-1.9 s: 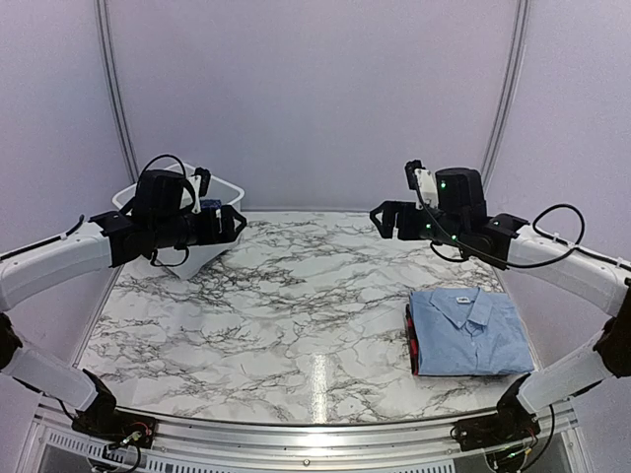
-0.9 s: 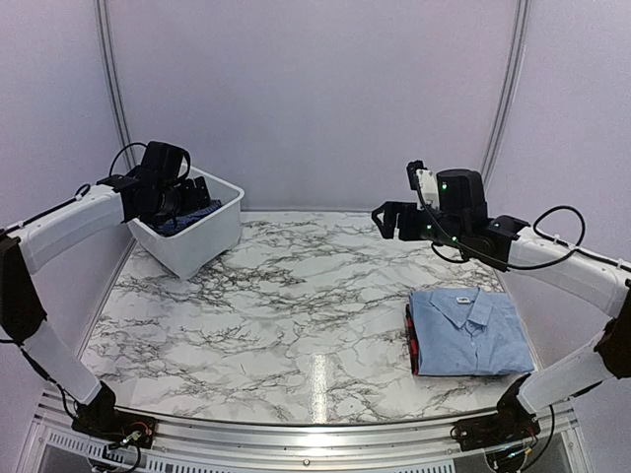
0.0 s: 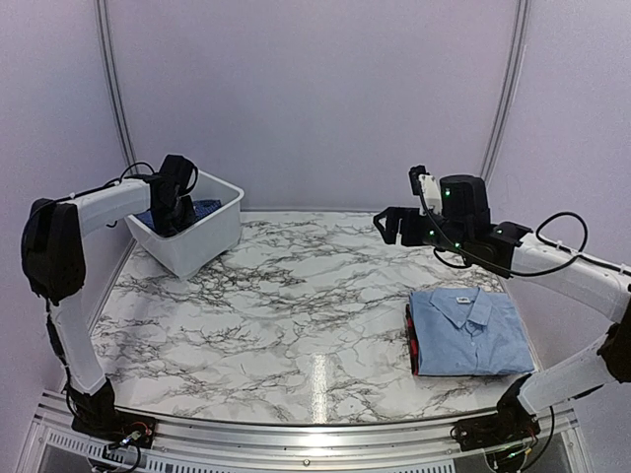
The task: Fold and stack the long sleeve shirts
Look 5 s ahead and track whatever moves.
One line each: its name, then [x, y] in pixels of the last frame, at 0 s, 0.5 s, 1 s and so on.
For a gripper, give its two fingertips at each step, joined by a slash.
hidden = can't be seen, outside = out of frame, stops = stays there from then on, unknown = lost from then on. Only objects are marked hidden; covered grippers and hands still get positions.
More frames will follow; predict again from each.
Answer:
dark blue checked shirt: [181, 215] [193, 183] [205, 151] [263, 138] [295, 255] [277, 304] [271, 308] [270, 308] [267, 309] [266, 309] [262, 304]
robot's left gripper: [175, 224]/[183, 221] [174, 180]/[174, 180] [170, 107]/[170, 107] [244, 49]/[244, 49] [285, 217]/[285, 217] [225, 295]/[241, 292] [228, 281]/[253, 279] [251, 298]/[279, 303] [260, 289]/[295, 297] [254, 279]/[255, 279] [227, 265]/[227, 265]
robot's right gripper: [375, 219]/[409, 219] [375, 218]/[408, 218] [374, 219]/[407, 219] [377, 217]/[412, 218] [376, 223]/[411, 223] [334, 285]/[365, 275] [308, 296]/[331, 291] [302, 289]/[302, 289] [278, 267]/[278, 267] [270, 265]/[276, 264] [281, 267]/[298, 259]

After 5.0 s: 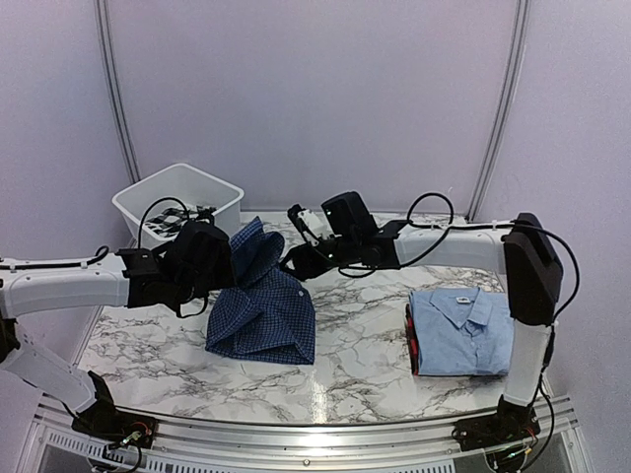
dark blue checked shirt: [261, 304] [262, 302] [293, 295] [317, 290] [326, 295] [326, 295] [325, 296] [314, 306] stops
robot's left gripper: [226, 264]/[226, 264] [220, 264]/[220, 264] [223, 246]/[223, 246] [306, 210]/[315, 209] [293, 197]/[318, 193] [275, 252]/[301, 249] [268, 278]/[289, 275] [267, 280]/[289, 278] [265, 295]/[288, 294] [274, 295]/[285, 294] [280, 282]/[280, 282]
robot's right gripper: [281, 268]/[298, 260] [285, 284]/[290, 280] [345, 288]/[345, 288] [351, 324]/[365, 319] [358, 274]/[380, 270] [360, 291]/[382, 286] [350, 317]/[359, 314] [327, 320]/[343, 314] [346, 308]/[364, 303] [357, 324]/[377, 319] [358, 318]/[358, 318]

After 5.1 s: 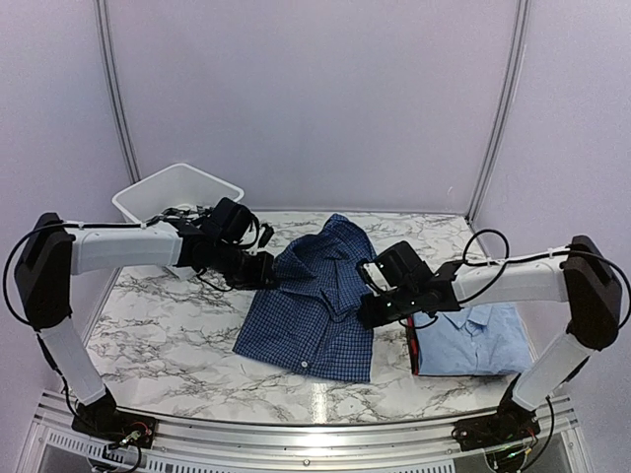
dark blue checked shirt: [314, 306] [310, 313] [304, 327] [302, 339] [300, 343] [301, 342] [301, 341] [303, 334] [306, 322] stops
robot's left gripper: [278, 285]/[278, 285] [246, 353]/[246, 353] [213, 386]/[225, 386] [222, 329]/[242, 331] [265, 294]/[287, 295] [281, 266]/[304, 264] [286, 253]/[289, 253] [292, 231]/[292, 231] [286, 231]/[291, 230] [274, 232]/[294, 229] [244, 298]/[265, 299]
robot's right gripper: [357, 317]/[357, 317] [332, 360]/[332, 360] [340, 410]/[343, 406] [342, 341]/[361, 327] [355, 294]/[372, 293] [348, 291]/[361, 290] [350, 297]/[366, 297] [359, 278]/[359, 278] [397, 253]/[397, 253] [391, 246]/[404, 245] [338, 272]/[353, 267]

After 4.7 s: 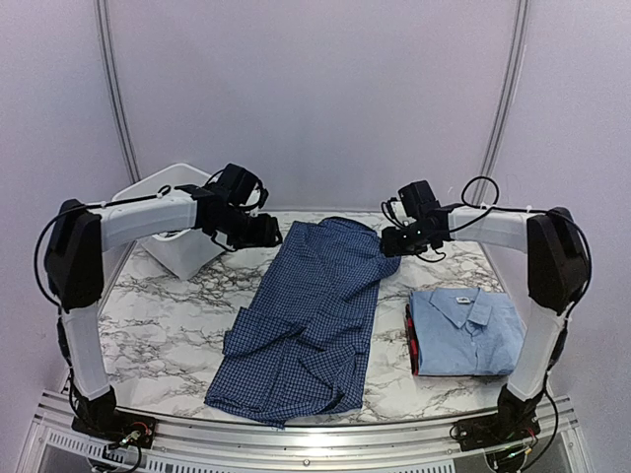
dark blue checked shirt: [307, 322] [305, 323] [304, 324] [299, 323] [289, 320] [291, 319] [304, 313] stops
robot's left gripper: [260, 243]/[281, 242] [246, 310]/[267, 311] [252, 323]/[258, 323] [237, 309]/[237, 309] [173, 288]/[173, 288] [147, 291]/[147, 291] [148, 286]/[152, 286] [168, 277]/[191, 274] [249, 303]/[270, 305] [284, 304]/[296, 304] [280, 301]/[280, 301]
robot's right gripper: [380, 249]/[395, 248] [330, 280]/[344, 274] [327, 289]/[342, 283] [321, 307]/[334, 300] [329, 305]/[329, 305] [377, 276]/[377, 276] [423, 215]/[423, 215] [467, 172]/[467, 172] [458, 192]/[458, 192] [451, 204]/[451, 204] [437, 207]/[437, 207]

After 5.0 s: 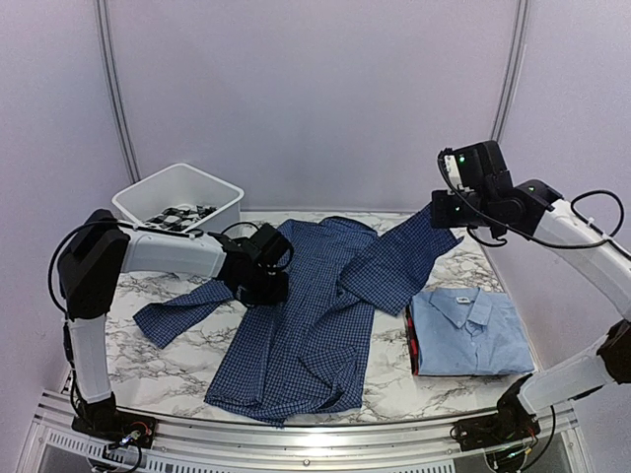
dark blue checked shirt: [306, 312] [290, 314] [283, 317] [283, 319] [283, 319] [283, 319] [283, 319] [282, 319] [281, 319] [281, 319] [278, 313]
white plastic bin: [181, 219] [181, 219] [181, 219] [180, 218] [166, 219] [160, 220] [159, 220] [149, 224] [141, 228] stops
black and white plaid shirt: [179, 222] [179, 222] [179, 222] [178, 222] [166, 222] hidden hidden hidden [140, 226] stops
robot's left gripper: [278, 298]/[278, 298] [231, 270]/[231, 270] [214, 288]/[219, 288] [203, 268]/[218, 266] [168, 266]/[180, 262] [173, 269]/[187, 264] [232, 222]/[247, 219] [214, 241]/[229, 239] [192, 246]/[207, 243] [229, 237]/[245, 234] [240, 240]/[240, 240]
robot's right gripper: [435, 209]/[435, 209] [379, 257]/[379, 257] [353, 287]/[353, 287] [374, 288]/[374, 288] stops

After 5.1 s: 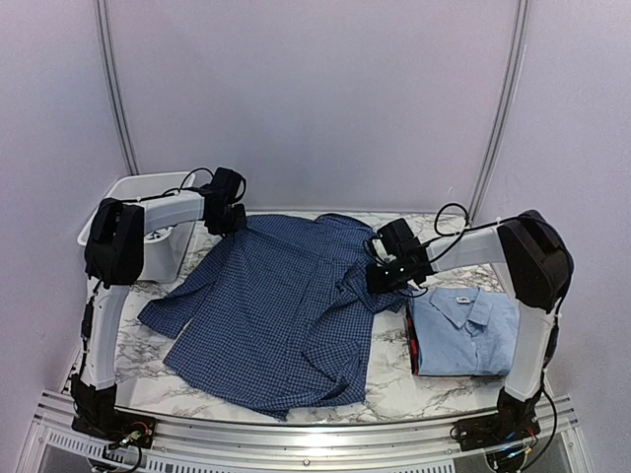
dark blue checked shirt: [277, 310] [274, 300] [278, 298] [288, 292] [298, 288] [298, 288] [298, 288] [300, 289] [302, 290] [305, 292] [309, 295]
robot's left gripper: [232, 225]/[232, 225] [219, 218]/[236, 214] [254, 238]/[272, 236] [298, 320]/[320, 324] [328, 341]/[350, 348] [331, 368]/[339, 372] [324, 389]/[329, 393] [323, 414]/[324, 414] [310, 417]/[317, 432] [327, 380]/[339, 396] [346, 374]/[359, 389]
robot's right gripper: [369, 286]/[369, 286] [369, 283]/[369, 283] [391, 239]/[391, 239] [469, 150]/[469, 150] [478, 153]/[478, 153] [480, 145]/[480, 145] [480, 153]/[480, 153] [481, 153]/[481, 153] [492, 147]/[492, 147] [495, 143]/[495, 143] [490, 146]/[490, 146]

